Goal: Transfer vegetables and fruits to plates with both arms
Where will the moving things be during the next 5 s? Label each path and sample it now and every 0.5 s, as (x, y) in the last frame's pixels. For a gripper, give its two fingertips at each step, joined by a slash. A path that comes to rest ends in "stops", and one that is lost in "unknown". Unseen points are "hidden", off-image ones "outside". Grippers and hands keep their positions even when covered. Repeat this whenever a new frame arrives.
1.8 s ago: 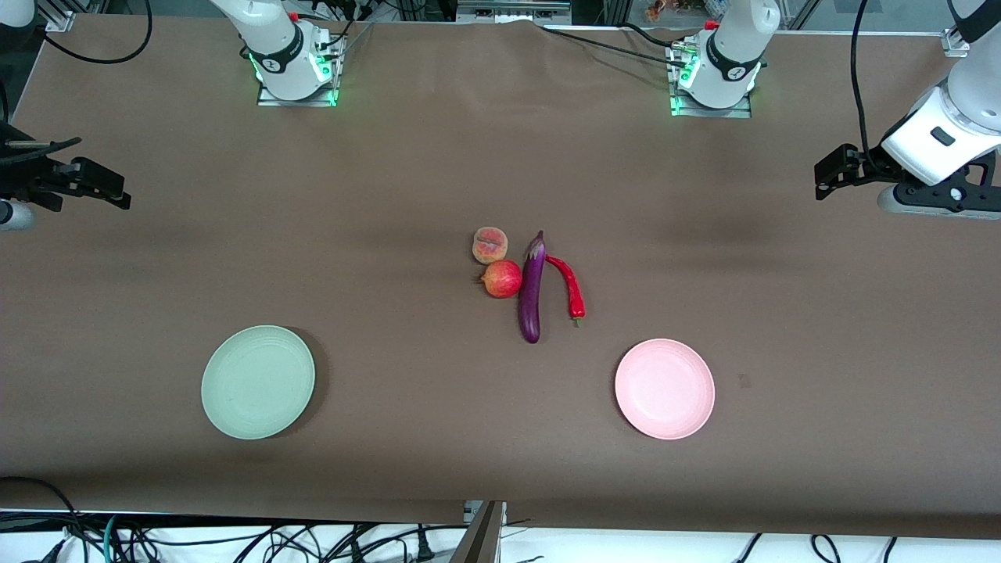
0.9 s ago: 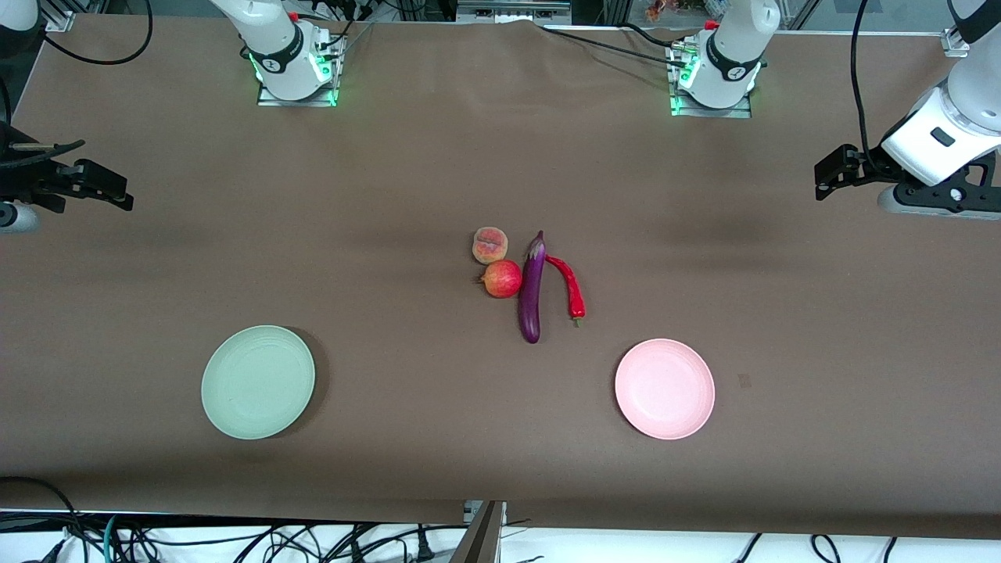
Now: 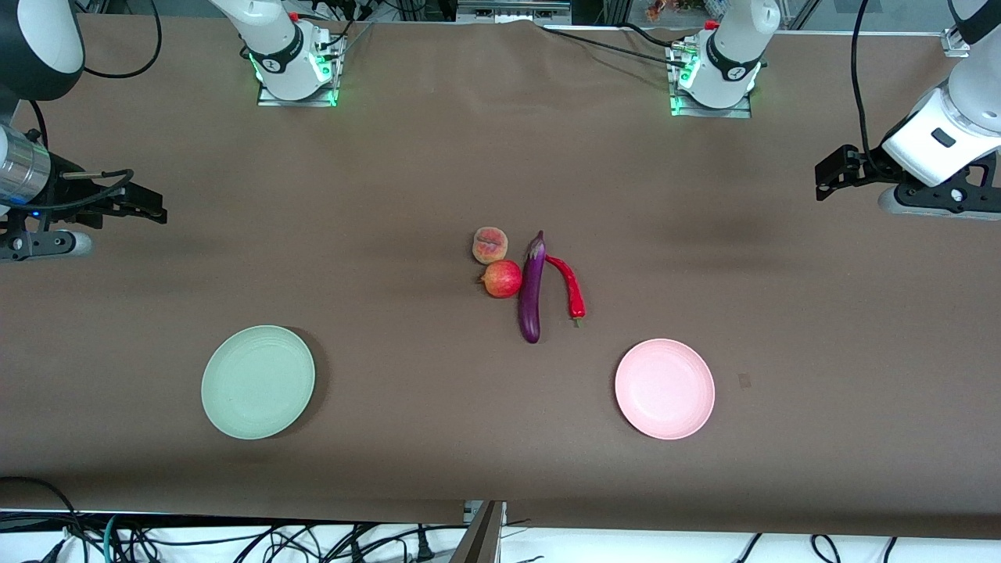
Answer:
peach: (490, 244) (490, 244) (490, 244) (490, 244) (490, 244) (490, 244) (490, 244) (490, 244) (490, 246) (493, 250) (473, 262)
red chili pepper: (569, 288) (569, 288) (569, 288) (569, 288) (569, 288) (569, 288) (571, 288) (604, 292) (658, 318) (685, 367) (689, 383)
robot's left gripper: (819, 195)/(883, 200) (803, 185)/(864, 190) (729, 210)/(780, 219) (638, 264)/(685, 261) (568, 291)/(608, 283) (556, 297)/(593, 291) (566, 293)/(577, 292) (603, 297)/(613, 295) (678, 324)/(691, 324) (684, 375)/(696, 378) (692, 393)/(703, 395)
robot's right gripper: (103, 223)/(162, 219) (119, 227)/(177, 222) (174, 255)/(225, 252) (238, 274)/(285, 274) (321, 274)/(366, 275) (392, 272)/(434, 272) (442, 263)/(483, 265) (464, 253)/(503, 254) (471, 246)/(510, 246) (472, 242)/(508, 242) (458, 250)/(491, 250)

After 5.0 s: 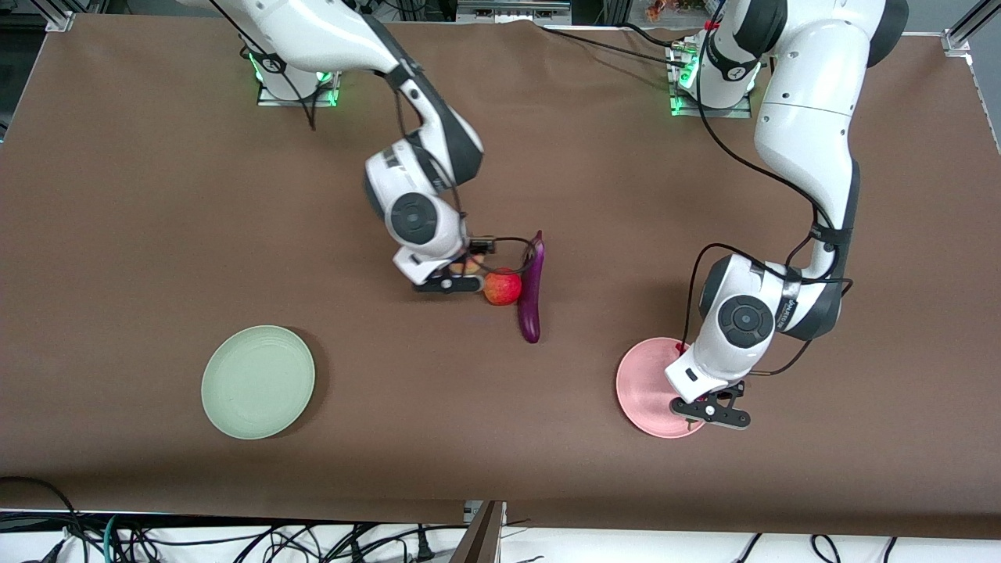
peach: (471, 263) (335, 310) (285, 341) (236, 372) (231, 383) (228, 393) (227, 404) stops
purple eggplant: (532, 288) (532, 288) (532, 288) (532, 288) (532, 288) (532, 288) (540, 291) (600, 311) (660, 355) (673, 372) (661, 370)
robot's left gripper: (690, 392)/(701, 395) (679, 392)/(713, 399) (673, 376)/(721, 387) (648, 309)/(697, 321) (566, 271)/(610, 284) (516, 249)/(553, 263) (530, 268)/(546, 274) (585, 280)/(601, 282) (657, 320)/(674, 323) (654, 343)/(669, 347) (648, 344)/(663, 348)
robot's right gripper: (450, 251)/(483, 251) (318, 301)/(354, 296) (228, 353)/(265, 346) (213, 369)/(250, 362) (209, 385)/(256, 376) (268, 365)/(309, 359) (347, 340)/(385, 341) (420, 317)/(459, 320) (462, 293)/(502, 296) (472, 294)/(513, 297) (480, 297)/(521, 298)

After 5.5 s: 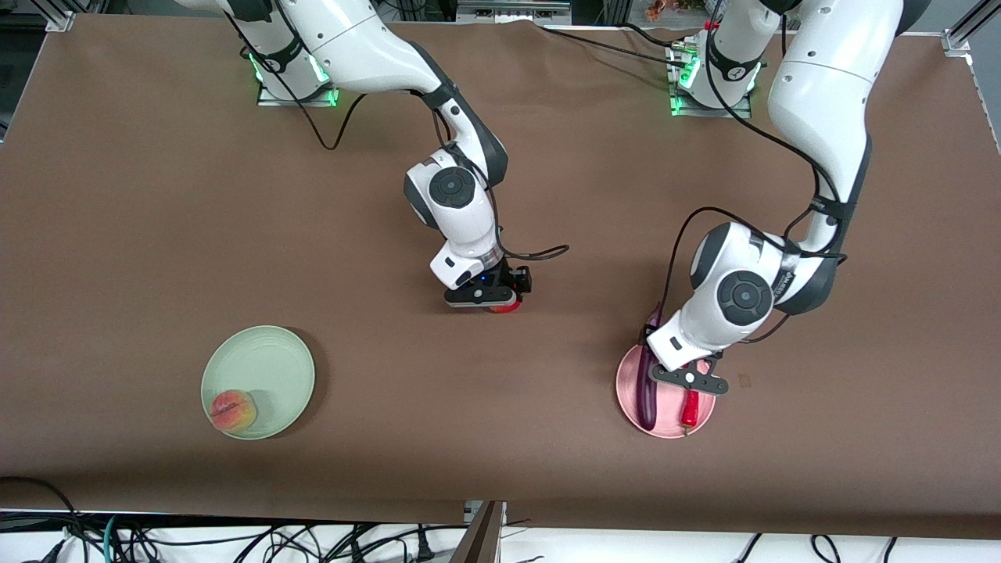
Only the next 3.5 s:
red pomegranate: (502, 294) (437, 323) (314, 355) (283, 364) (278, 367) stops
robot's left gripper: (649, 347)/(684, 356) (685, 329)/(736, 338) (780, 270)/(843, 278) (809, 204)/(874, 212) (830, 178)/(893, 184) stops
robot's right gripper: (485, 300)/(519, 299) (429, 326)/(466, 326) (284, 363)/(324, 358) (254, 372)/(291, 366) (247, 382)/(292, 375) (202, 345)/(255, 336) (138, 248)/(196, 239) (66, 189)/(131, 184)

